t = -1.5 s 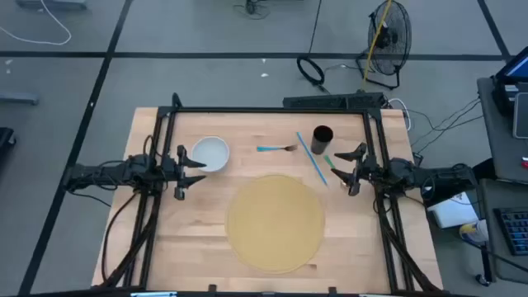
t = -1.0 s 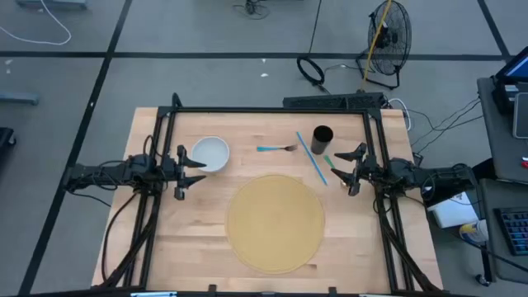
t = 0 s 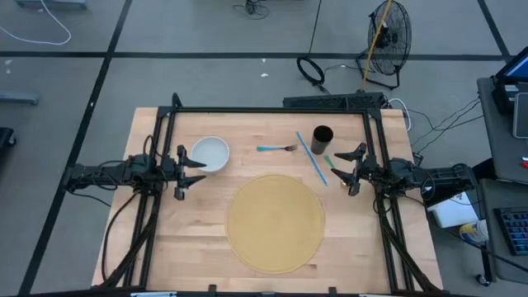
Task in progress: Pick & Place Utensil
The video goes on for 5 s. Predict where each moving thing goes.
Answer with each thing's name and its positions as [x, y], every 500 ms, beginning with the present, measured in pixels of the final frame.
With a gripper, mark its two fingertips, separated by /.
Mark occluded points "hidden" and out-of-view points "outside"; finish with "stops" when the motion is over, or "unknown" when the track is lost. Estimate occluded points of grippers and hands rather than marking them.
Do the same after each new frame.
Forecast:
robot's left gripper: [206, 166]/[206, 176] [206, 166]/[206, 176] [206, 166]/[206, 176] [206, 166]/[206, 176] [206, 166]/[206, 176] [203, 162]/[202, 171] [203, 154]/[203, 163] [204, 160]/[203, 168] [203, 160]/[201, 170] [184, 138]/[187, 150] [191, 120]/[196, 130]
robot's right gripper: [331, 170]/[334, 156] [331, 170]/[334, 156] [331, 170]/[334, 156] [331, 170]/[334, 156] [331, 169]/[334, 157] [331, 169]/[334, 157] [331, 167]/[334, 155] [331, 168]/[334, 156] [335, 168]/[336, 155] [351, 164]/[352, 147] [340, 160]/[343, 142]

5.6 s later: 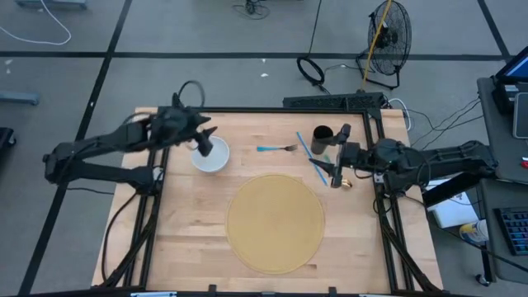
white bowl: [210, 154] [210, 154] [210, 154] [210, 154] [210, 154] [210, 154] [211, 155] [211, 156] [212, 158] [221, 171] [230, 184]
robot's left gripper: [210, 118]/[217, 126] [206, 115]/[212, 120] [205, 125]/[210, 131] [202, 132]/[207, 139] [203, 137]/[206, 144] [200, 139]/[204, 146] [201, 141]/[204, 147] [203, 144]/[203, 144] [204, 145]/[204, 145] [208, 143]/[208, 143] [220, 152]/[220, 152]
robot's right gripper: [310, 158]/[313, 141] [312, 176]/[310, 159] stops

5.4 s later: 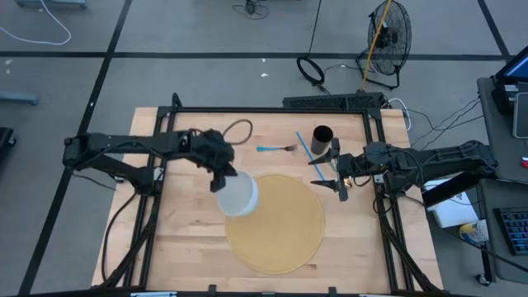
white bowl: [237, 194] [245, 205] [254, 217] [257, 223] stops
robot's left gripper: [237, 174]/[237, 174] [252, 194]/[252, 194] [260, 196]/[260, 196] [257, 202]/[257, 202] [256, 204]/[256, 204] [256, 201]/[257, 204] [257, 192]/[257, 195] [243, 161]/[244, 165] [226, 152]/[227, 156] stops
robot's right gripper: [311, 180]/[309, 163] [311, 182]/[309, 166] [311, 184]/[309, 167] [311, 184]/[309, 167] [311, 184]/[309, 167] [311, 184]/[309, 167] [311, 184]/[309, 167] [312, 169]/[315, 154] [318, 163]/[324, 150] [336, 164]/[346, 155] [334, 168]/[343, 160]

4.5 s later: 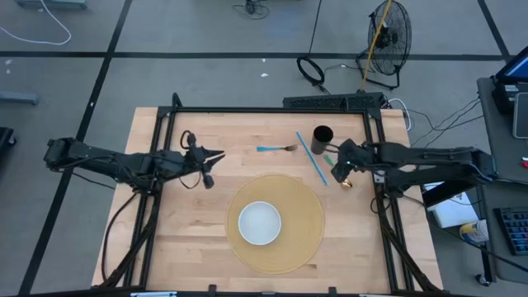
gold spoon with green handle: [338, 172] [338, 172] [338, 172] [338, 172] [338, 172] [340, 176] [331, 177] [315, 177] [299, 187] [285, 195] [279, 197]
robot's left gripper: [224, 152]/[225, 155] [224, 156]/[225, 159] [224, 156]/[225, 159] [224, 156]/[225, 159] [224, 156]/[225, 159] [224, 156]/[225, 159] [225, 155]/[226, 158] [230, 162]/[230, 166] [246, 187]/[245, 191] [264, 187]/[263, 196] [273, 185]/[271, 197]
robot's right gripper: [336, 164]/[346, 155] [334, 168]/[343, 160] [336, 174]/[346, 166] [338, 175]/[342, 171] [341, 175]/[341, 175] [340, 177]/[340, 177] [334, 177]/[334, 177] [312, 176]/[312, 176] [297, 182]/[297, 182] [283, 194]/[283, 194] [277, 195]/[277, 195]

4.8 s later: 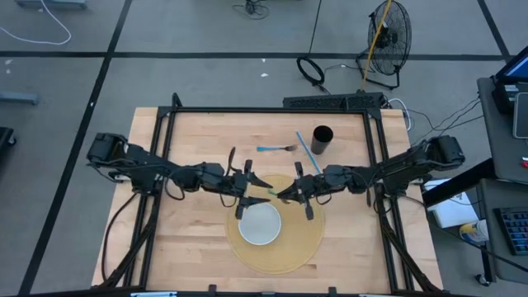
gold spoon with green handle: [279, 197] [278, 195] [277, 193] [278, 193] [278, 193] [275, 198] [270, 203] [263, 205] [257, 207] [258, 209] [263, 212]
robot's left gripper: [273, 187]/[271, 200] [273, 182]/[272, 193] [274, 183]/[273, 192] [277, 185]/[277, 192] [277, 187]/[277, 189] [276, 193]/[276, 194] [268, 205]/[268, 206] [256, 224]/[255, 225] [258, 209]/[257, 210] [260, 211]/[259, 212] [260, 206]/[260, 207]
robot's right gripper: [277, 195]/[277, 195] [276, 192]/[276, 192] [276, 191]/[276, 191] [276, 191]/[276, 190] [276, 191]/[276, 190] [277, 194]/[276, 189] [280, 196]/[279, 188] [287, 195]/[285, 186] stops

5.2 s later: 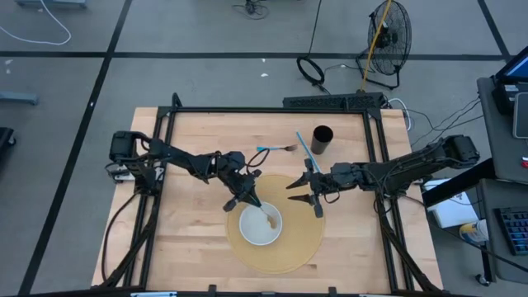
robot's left gripper: [260, 206]/[260, 206] [259, 205]/[259, 206] [258, 202]/[257, 204] [261, 198]/[257, 203] [257, 168]/[254, 175] [239, 161]/[238, 169] stops
robot's right gripper: [288, 197]/[286, 188] [288, 197]/[286, 188] [288, 197]/[287, 188] [288, 197]/[287, 188] [288, 186]/[288, 178] [283, 155]/[285, 147] [280, 144]/[281, 137] [277, 146]/[277, 139] [278, 149]/[278, 142] stops

